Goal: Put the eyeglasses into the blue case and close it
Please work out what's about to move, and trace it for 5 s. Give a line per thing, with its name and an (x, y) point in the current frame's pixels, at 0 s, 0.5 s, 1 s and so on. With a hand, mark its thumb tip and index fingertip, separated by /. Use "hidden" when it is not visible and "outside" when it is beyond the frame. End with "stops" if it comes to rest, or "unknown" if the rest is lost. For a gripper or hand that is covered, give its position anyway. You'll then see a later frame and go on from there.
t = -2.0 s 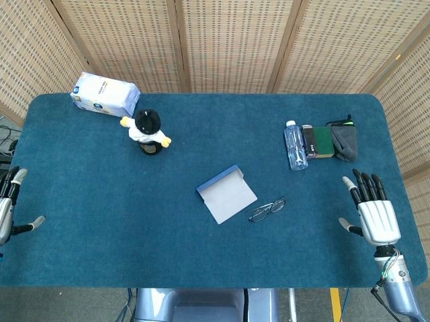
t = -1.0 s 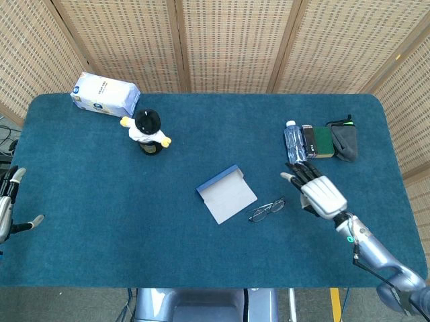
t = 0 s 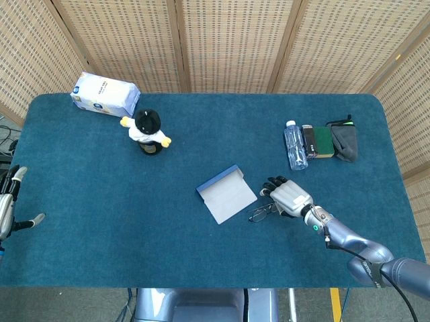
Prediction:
thin-framed eyeglasses: (267, 210) (269, 212) (275, 225) stops
right robot hand: (275, 209)/(261, 193) (287, 213)/(275, 202) (296, 223)/(285, 213) (302, 224)/(284, 199) (282, 225)/(270, 208) (278, 224)/(270, 215) (275, 223)/(266, 212) (270, 224)/(261, 214) (268, 224)/(260, 214) (274, 224)/(264, 211) (282, 225)/(270, 210)

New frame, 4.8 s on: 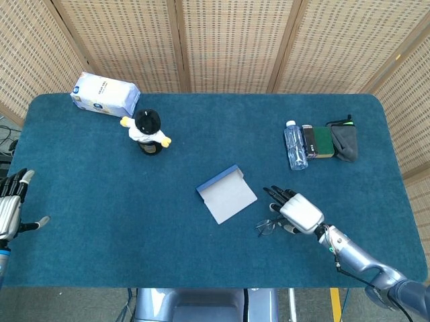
thin-framed eyeglasses: (275, 225) (275, 225) (276, 226) (270, 220) (249, 209) (235, 199) (224, 193) (222, 187) (224, 190) stops
right robot hand: (283, 225)/(271, 209) (279, 225)/(270, 213) (278, 225)/(272, 217) (272, 218)/(266, 210) (251, 207)/(245, 197) (239, 196)/(232, 187) (227, 191)/(220, 181) (223, 185)/(216, 176) (224, 185)/(215, 175) (223, 185)/(212, 170) (229, 188)/(211, 164)

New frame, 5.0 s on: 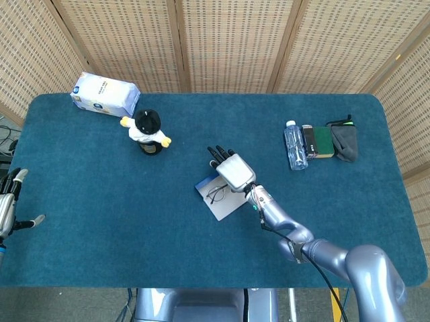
thin-framed eyeglasses: (224, 192) (224, 192) (227, 193) (235, 202) (236, 203) (236, 203) (236, 203) (236, 203) (236, 203) (236, 202) (235, 199)
blue glasses case: (225, 191) (225, 191) (228, 195) (234, 205) (235, 207) (235, 207) (235, 207) (235, 207) (235, 207) (235, 206) (234, 200)
left robot hand: (44, 216)/(27, 170) (44, 216)/(27, 170) (45, 216)/(28, 170) (48, 218)/(33, 171) stops
right robot hand: (229, 188)/(211, 164) (227, 185)/(211, 164) (231, 181)/(219, 164) (248, 189)/(238, 170) (258, 202)/(240, 174) (252, 221)/(235, 198) (245, 234)/(230, 217) (242, 234)/(227, 218) (240, 233)/(225, 217) (238, 232)/(224, 217) (237, 225)/(225, 210)

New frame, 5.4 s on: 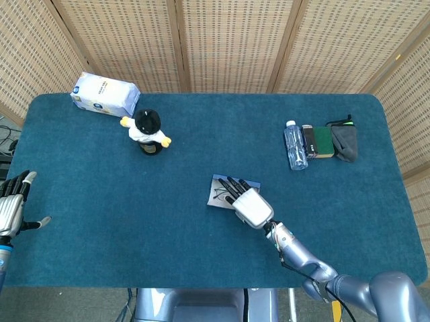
thin-framed eyeglasses: (233, 195) (233, 195) (237, 202) (241, 211) (243, 210) (244, 203) (242, 197) (240, 191) (239, 184) (239, 178) (240, 173)
blue glasses case: (234, 193) (234, 191) (237, 203) (241, 217) (245, 215) (245, 209) (242, 202) (240, 194) (239, 186) (238, 179) (238, 173)
right robot hand: (236, 213)/(226, 198) (238, 210)/(230, 197) (244, 220)/(236, 207) (252, 233)/(242, 219) (255, 230)/(245, 216) (255, 223)/(243, 208) (251, 215)/(239, 200) (248, 207)/(236, 191) (246, 199)/(235, 182) (244, 191)/(233, 173) (244, 185)/(230, 161)

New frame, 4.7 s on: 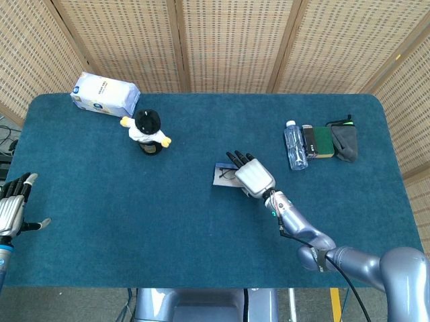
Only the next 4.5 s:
blue glasses case: (237, 176) (239, 171) stops
right robot hand: (243, 188)/(232, 169) (245, 182)/(229, 156) (246, 177)/(229, 148) (245, 172)/(230, 144) (248, 168)/(235, 138) (248, 164)/(234, 131) (248, 184)/(232, 149) (247, 187)/(232, 152) (243, 180)/(235, 153) (244, 181)/(230, 144)

